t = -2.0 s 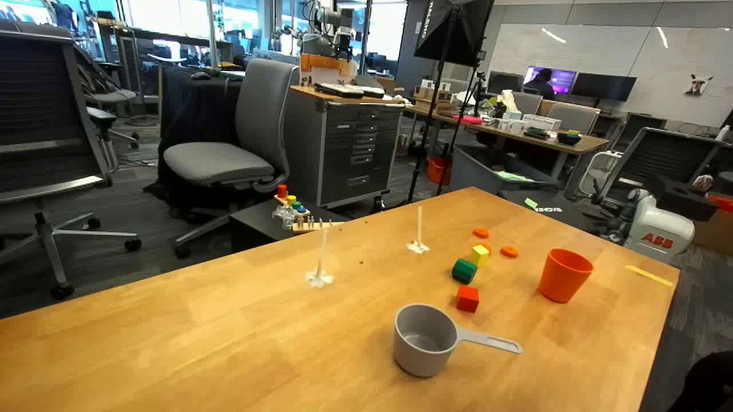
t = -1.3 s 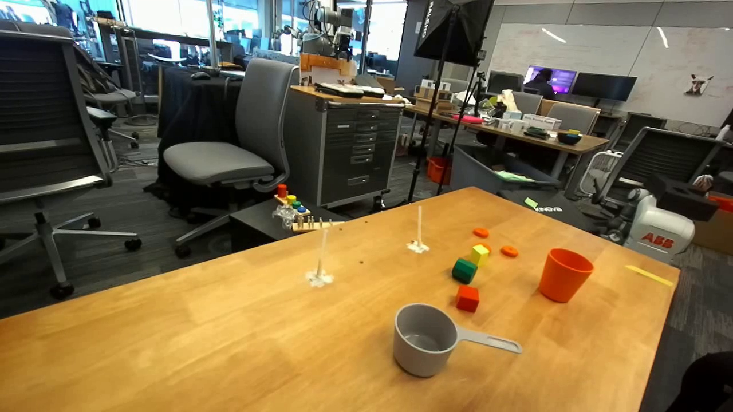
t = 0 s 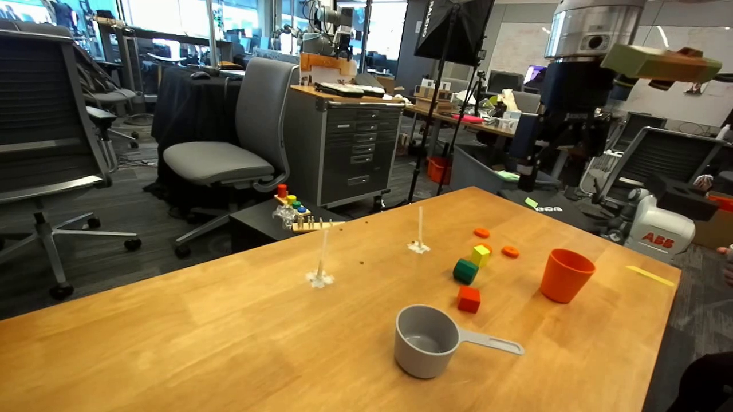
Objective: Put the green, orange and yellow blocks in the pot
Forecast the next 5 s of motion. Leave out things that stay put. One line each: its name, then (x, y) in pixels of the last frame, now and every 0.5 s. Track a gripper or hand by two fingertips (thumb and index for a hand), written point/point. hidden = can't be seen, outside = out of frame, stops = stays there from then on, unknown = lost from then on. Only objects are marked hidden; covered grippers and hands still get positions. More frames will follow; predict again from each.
green block: (464, 271) (464, 271) (464, 271) (464, 271) (464, 271) (464, 271) (464, 271) (464, 271) (470, 269) (461, 253) (432, 218)
operator's hand: (718, 250)/(725, 269) (689, 281)/(690, 301) (667, 311)/(663, 330) (667, 330)/(661, 343) (668, 333)/(660, 347) (668, 333)/(664, 350) (671, 329)/(672, 347) (672, 328)/(673, 345) (675, 319)/(675, 336) (697, 271)/(688, 287) (706, 283)/(711, 298)
gripper: (568, 185)/(526, 190) (555, 192)/(514, 196) (509, 210)/(467, 210) (491, 247)/(449, 248) (492, 257)/(450, 259) (485, 263)/(443, 265) (486, 268)/(445, 271) (488, 267)/(449, 270) (485, 269)/(460, 270) (477, 255)/(451, 254) (446, 212)/(416, 205)

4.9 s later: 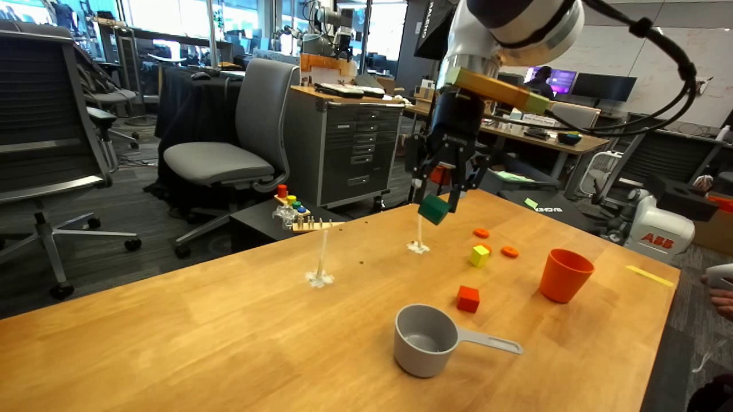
green block: (433, 209) (425, 275) (430, 311) (433, 317) (423, 340) (420, 346) stops
operator's hand: (703, 278)/(710, 294) (725, 313)/(719, 323) (716, 314)/(716, 325) (702, 309)/(712, 325) (689, 293)/(703, 310) (691, 295)/(701, 310) (690, 250)/(700, 263) (692, 258)/(704, 271) outside outside outside
gripper: (450, 213)/(421, 206) (442, 272)/(406, 267) (448, 334)/(411, 335) (448, 322)/(412, 323) (462, 306)/(415, 309) (480, 264)/(430, 266) (495, 257)/(444, 254) (480, 266)/(431, 258) (468, 300)/(418, 288) (474, 297)/(424, 282) (495, 316)/(443, 301)

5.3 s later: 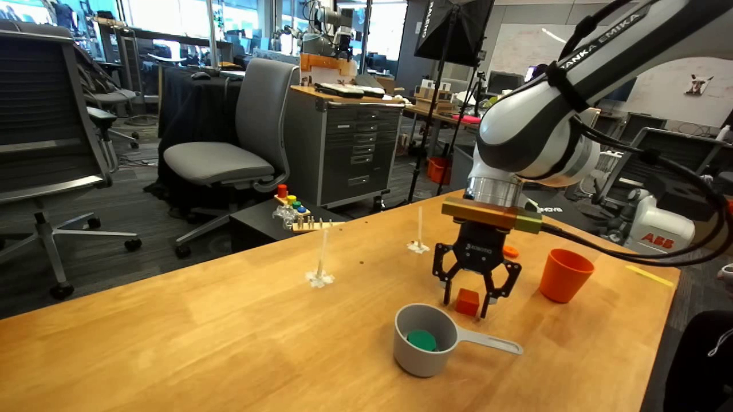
green block: (420, 346) (420, 346) (417, 351) (412, 358) stops
orange block: (467, 302) (447, 299) (424, 295) (416, 288) (422, 287) (431, 291) (424, 301) (417, 306) (416, 301) (415, 295) (439, 287)
grey pot with handle: (431, 340) (431, 340) (426, 345) (420, 351) stops
gripper: (483, 317)/(448, 305) (459, 309)/(440, 302) (430, 315)/(407, 307) (422, 303)/(398, 292) (433, 302)/(410, 291) (440, 308)/(417, 298) (434, 318)/(409, 309) (428, 323)/(403, 314) (424, 323)/(399, 314) (424, 313)/(401, 303) (432, 292)/(410, 280)

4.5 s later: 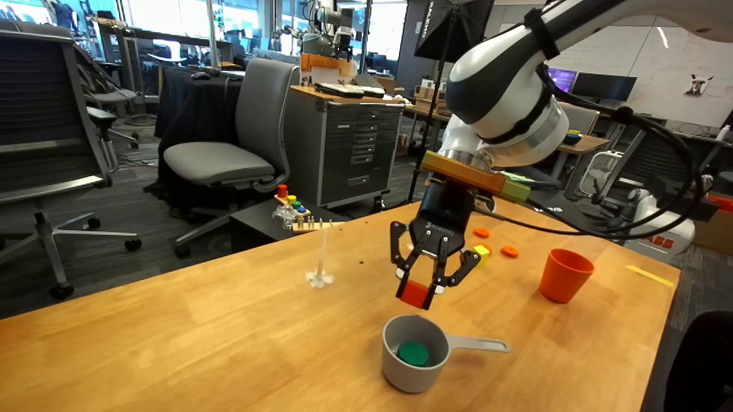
green block: (412, 358) (412, 358) (412, 358) (412, 358) (412, 358) (412, 359) (408, 366) (395, 380) (373, 376) (357, 367) (357, 367)
orange block: (415, 294) (441, 286) (467, 279) (484, 261) (483, 224) (461, 222) (414, 332) (398, 371) (375, 355) (356, 346) (356, 346)
grey pot with handle: (420, 351) (420, 351) (420, 351) (420, 351) (420, 351) (420, 353) (416, 358) (404, 368) (384, 367) (370, 365) (370, 365)
operator's hand: outside outside outside outside outside (724, 245)/(717, 254) outside (711, 238)/(726, 254) outside (709, 213)/(712, 225) (697, 245)/(684, 255)
gripper: (425, 311)/(401, 301) (433, 291)/(411, 279) (490, 291)/(457, 274) (490, 301)/(461, 288) (488, 252)/(465, 242) (474, 228)/(451, 217) (424, 368)/(397, 360) (427, 396)/(369, 380) (428, 336)/(358, 310) (445, 239)/(381, 207) (504, 213)/(459, 189)

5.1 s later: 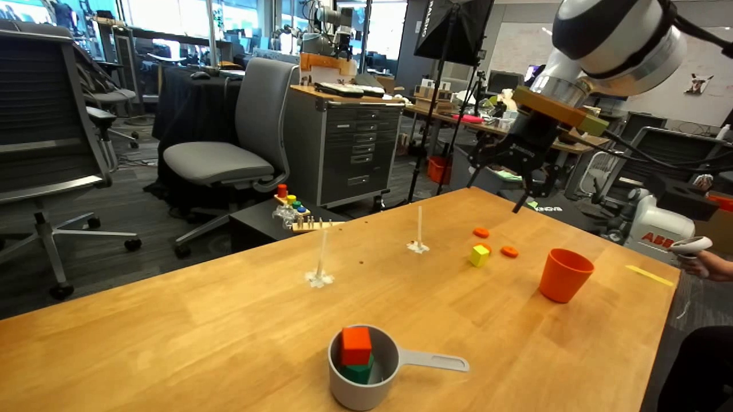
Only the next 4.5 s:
yellow block: (479, 255) (479, 255) (479, 255) (479, 255) (479, 255) (477, 255) (460, 242) (410, 251) (375, 311) (359, 355)
operator's hand: (695, 251)/(679, 260) (682, 268)/(676, 285) (688, 272)/(682, 287) (703, 269)/(693, 280) (710, 270)/(701, 280) (706, 257)/(696, 270) (705, 225)/(690, 238) (698, 227)/(697, 238) (701, 242)/(712, 254) (708, 243)/(718, 254)
gripper: (511, 213)/(468, 191) (509, 234)/(470, 215) (475, 254)/(438, 234) (478, 264)/(442, 242) (494, 270)/(459, 248) (492, 263)/(474, 252) (474, 244)/(462, 236) (420, 243)/(403, 233) (388, 310)/(365, 299) (381, 352)/(344, 337)

